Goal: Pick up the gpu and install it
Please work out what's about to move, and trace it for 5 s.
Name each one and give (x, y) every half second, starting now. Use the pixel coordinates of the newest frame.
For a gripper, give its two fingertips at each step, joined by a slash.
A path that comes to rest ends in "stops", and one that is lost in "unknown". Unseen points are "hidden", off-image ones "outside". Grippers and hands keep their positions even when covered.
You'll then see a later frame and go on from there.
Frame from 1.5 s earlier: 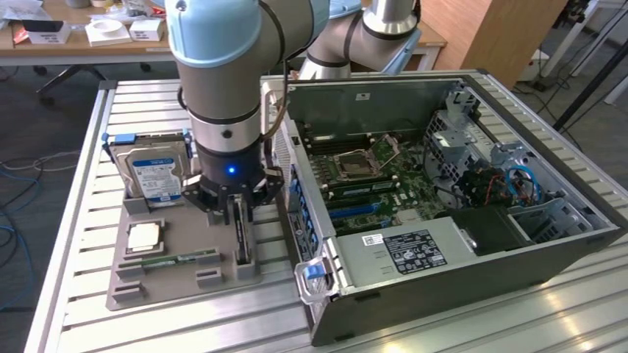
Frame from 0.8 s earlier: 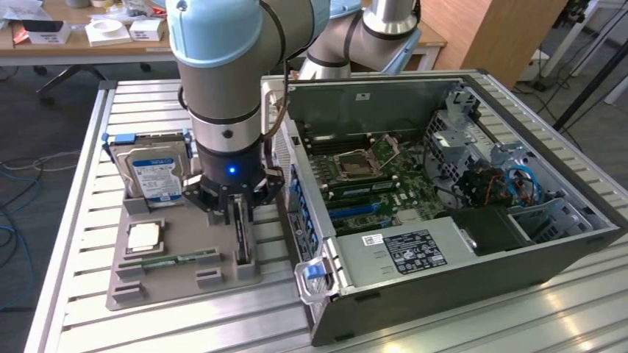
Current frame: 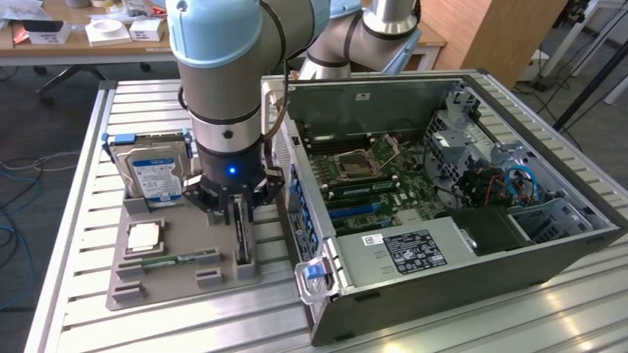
graphics card: (240, 231) (240, 231) (240, 231) (240, 231) (240, 231) (240, 230) (240, 230) (239, 228) (239, 224) (239, 220) (238, 215)
gripper: (251, 217)/(230, 219) (251, 217)/(230, 219) (248, 217)/(233, 219) (246, 218)/(235, 219) (246, 218)/(235, 219) (246, 218)/(235, 219) (246, 216)/(235, 218) (245, 213)/(235, 215) (245, 209)/(234, 211) (245, 206)/(234, 207) (244, 201)/(233, 202)

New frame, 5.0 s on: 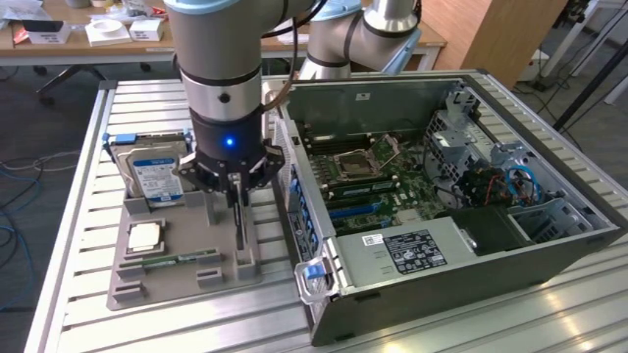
graphics card: (238, 215) (238, 207) (237, 199) (237, 192) (237, 182) (236, 172) (236, 162) (235, 152) (235, 143) (234, 134) (233, 126)
gripper: (244, 201)/(233, 202) (244, 195)/(233, 197) (244, 188)/(232, 189) (243, 180)/(231, 181) (243, 171)/(231, 172) (243, 161)/(230, 162) (242, 152)/(229, 153) (242, 142)/(228, 143) (241, 133)/(227, 134) (241, 125)/(226, 126) (240, 118)/(226, 119)

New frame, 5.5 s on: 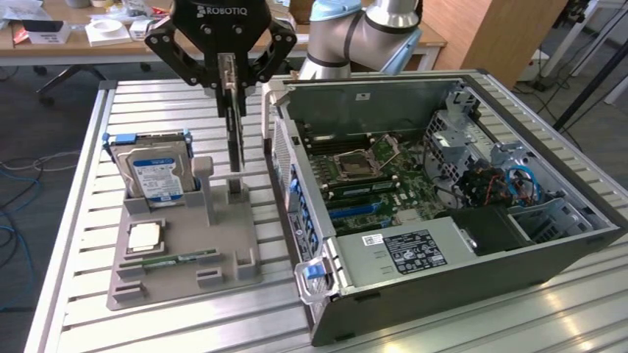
graphics card: (233, 120) (233, 118) (234, 117) (239, 117) (247, 116) (257, 116) (272, 115) (287, 114) (302, 113) (319, 112) (337, 111)
gripper: (240, 112)/(225, 113) (240, 110)/(225, 111) (240, 110)/(226, 111) (246, 110)/(231, 111) (253, 109)/(238, 110) (263, 109)/(249, 110) (275, 108)/(261, 109) (289, 107)/(275, 108) (305, 106)/(291, 106) (332, 104)/(319, 104) (344, 103)/(332, 103)

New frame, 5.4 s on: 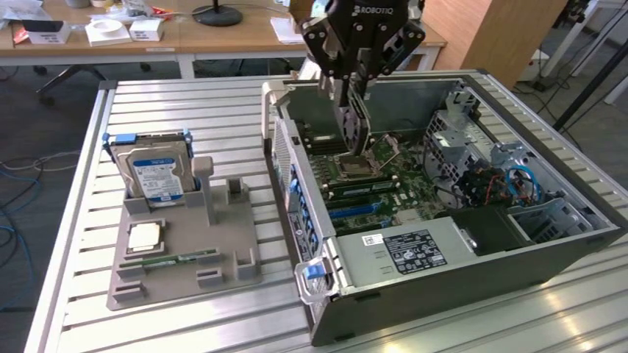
graphics card: (351, 110) (365, 109) (378, 108) (391, 107) (403, 106) (413, 105) (422, 104) (426, 103) stops
gripper: (353, 102)/(341, 103) (365, 101)/(353, 102) (378, 100)/(367, 101) (392, 99)/(380, 100) (404, 98)/(393, 99) (415, 97)/(404, 98) (425, 96)/(414, 97) (432, 96)/(421, 96) stops

